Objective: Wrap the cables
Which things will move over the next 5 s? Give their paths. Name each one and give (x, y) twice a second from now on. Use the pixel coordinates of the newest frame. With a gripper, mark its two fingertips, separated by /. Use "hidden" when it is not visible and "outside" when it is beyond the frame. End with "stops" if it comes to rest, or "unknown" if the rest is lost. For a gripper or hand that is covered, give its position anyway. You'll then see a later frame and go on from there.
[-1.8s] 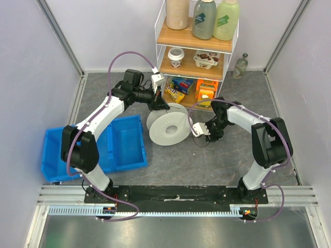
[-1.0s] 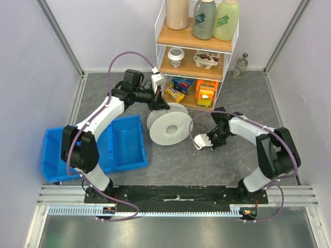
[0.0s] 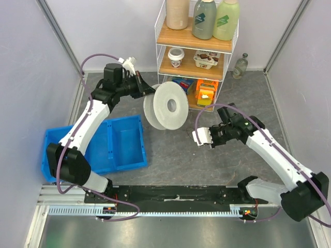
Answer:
white perforated spool: (165, 106) (161, 106) (161, 121) (161, 141) (157, 150) (157, 151) (154, 137) (148, 115) (140, 95) (134, 77) (134, 78)
thin dark cable: (186, 128) (168, 126) (159, 119) (164, 108) (176, 103) (183, 104) (185, 101) (179, 97) (171, 98) (163, 99) (159, 104)
robot's left gripper: (155, 91)/(155, 91) (144, 89)/(144, 89) (153, 106)/(153, 106) (158, 124)/(158, 124) (155, 133)/(155, 133) (157, 136)/(157, 136) (150, 121)/(150, 121) (137, 94)/(137, 94) (121, 74)/(121, 74) (110, 74)/(110, 74) (110, 75)/(110, 75)
robot's right gripper: (206, 141)/(206, 141) (182, 143)/(182, 143) (171, 114)/(171, 114) (183, 81)/(183, 81) (210, 62)/(210, 62) (227, 55)/(227, 55) (240, 62)/(240, 62) (250, 74)/(250, 74) (234, 94)/(234, 94) (215, 113)/(215, 113) (193, 134)/(193, 134)

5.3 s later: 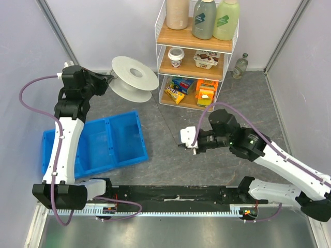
white perforated spool: (133, 79) (151, 101) (164, 119) (163, 125) (163, 132) (162, 130) (163, 102) (162, 88) (163, 88) (166, 94) (171, 101)
thin dark cable: (157, 107) (156, 118) (156, 123) (161, 121) (167, 118) (171, 116) hidden hidden hidden hidden hidden
robot's left gripper: (111, 76)/(111, 76) (135, 86)/(135, 86) (157, 105)/(157, 105) (159, 122)/(159, 122) (156, 126)/(156, 126) (150, 109)/(150, 109) (145, 84)/(145, 84) (143, 77)/(143, 77) (144, 81)/(144, 81) (148, 85)/(148, 85) (154, 92)/(154, 92)
robot's right gripper: (178, 146)/(178, 146) (159, 156)/(159, 156) (154, 143)/(154, 143) (159, 122)/(159, 122) (188, 103)/(188, 103) (200, 112)/(200, 112) (189, 114)/(189, 114) (171, 104)/(171, 104) (166, 100)/(166, 100) (166, 104)/(166, 104) (162, 112)/(162, 112)

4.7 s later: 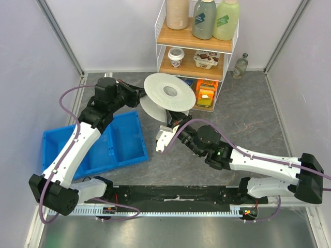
white perforated spool: (168, 98) (173, 103) (174, 104) (175, 114) (174, 137) (172, 159) (165, 176) (163, 185) (166, 181) (169, 178) (169, 175)
thin dark cable: hidden hidden hidden hidden hidden hidden hidden (178, 166) (178, 178) (178, 191) hidden
robot's left gripper: (150, 90)/(150, 90) (155, 93)/(155, 93) (157, 95)/(157, 95) (160, 102)/(160, 102) (166, 118)/(166, 118) (171, 135)/(171, 135) (172, 160)/(172, 160) (175, 164)/(175, 164) (178, 160)/(178, 160) (178, 157)/(178, 157) (176, 152)/(176, 152)
robot's right gripper: (165, 107)/(165, 107) (163, 114)/(163, 114) (163, 122)/(164, 118) (162, 144)/(163, 129) (170, 110)/(175, 97) (176, 118)/(177, 110) (180, 143)/(181, 137) (178, 152)/(178, 144) (172, 160)/(173, 148) (169, 153)/(172, 145) (174, 149)/(175, 144)

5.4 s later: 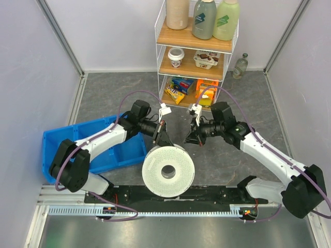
white perforated spool: (168, 171) (170, 161) (176, 138) (181, 129) (184, 126) (185, 122) (185, 124) (186, 127) (186, 131) (185, 135) (183, 149)
thin dark cable: hidden hidden (186, 146) (186, 141) (188, 137) (188, 133) (187, 133) (185, 133) (184, 135) (184, 139) hidden
robot's left gripper: (175, 149)/(175, 149) (174, 142)/(174, 142) (173, 124)/(173, 124) (170, 116)/(170, 116) (172, 118)/(172, 118) (175, 115)/(175, 115) (174, 119)/(174, 119) (176, 124)/(176, 124) (176, 127)/(176, 127) (175, 130)/(175, 130) (175, 136)/(175, 136)
robot's right gripper: (183, 142)/(183, 142) (186, 141)/(189, 134) (203, 111)/(210, 104) (202, 104)/(208, 94) (208, 138)/(212, 129) (206, 137)/(209, 131) (196, 137)/(196, 137) (187, 138)/(187, 138) (185, 140)/(189, 129) (183, 148)/(187, 130) (178, 129)/(183, 110)

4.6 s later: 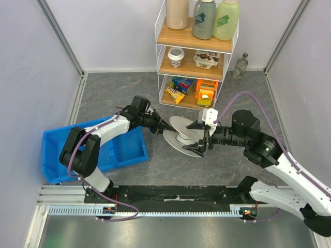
white perforated spool: (185, 136) (182, 153) (170, 173) (159, 176) (160, 171) (163, 168) (162, 168) (163, 168) (164, 167) (165, 166) (166, 165)
robot's left gripper: (175, 131)/(175, 131) (176, 139)/(176, 139) (177, 154)/(177, 154) (170, 160)/(170, 160) (172, 156)/(172, 156) (177, 153)/(177, 153) (176, 153)/(176, 153) (177, 152)/(177, 152) (177, 152)/(177, 152) (178, 150)/(178, 150) (179, 149)/(179, 149)
robot's right gripper: (183, 146)/(186, 128) (179, 120)/(185, 103) (192, 124)/(195, 120) (188, 144)/(190, 143) (185, 147)/(185, 144) (182, 153)/(182, 147) (184, 154)/(185, 148) (185, 157)/(185, 154) (188, 152)/(188, 150) (186, 156)/(186, 155) (185, 159)/(185, 156)

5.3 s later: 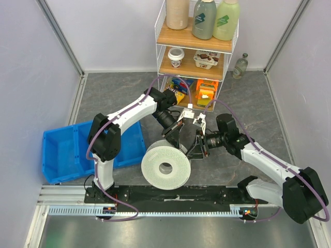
white perforated spool: (166, 164) (167, 164) (165, 150) (170, 137) (174, 121) (174, 111) (171, 109) (171, 111) (173, 119) (177, 128) (177, 130)
robot's left gripper: (179, 149)/(179, 149) (179, 147)/(179, 147) (173, 132)/(173, 132) (173, 117)/(173, 117) (169, 107)/(169, 107) (164, 99)/(164, 99) (159, 99)/(159, 99) (159, 99)/(159, 99) (165, 107)/(165, 107) (172, 115)/(172, 115) (173, 117)/(173, 117)
robot's right gripper: (185, 158)/(185, 156) (185, 155)/(185, 155) (191, 147)/(191, 147) (190, 132)/(190, 132) (192, 120)/(192, 120) (197, 122)/(197, 122) (200, 126)/(200, 126) (201, 127)/(201, 127) (198, 125)/(198, 125) (195, 129)/(195, 129) (204, 134)/(208, 130)

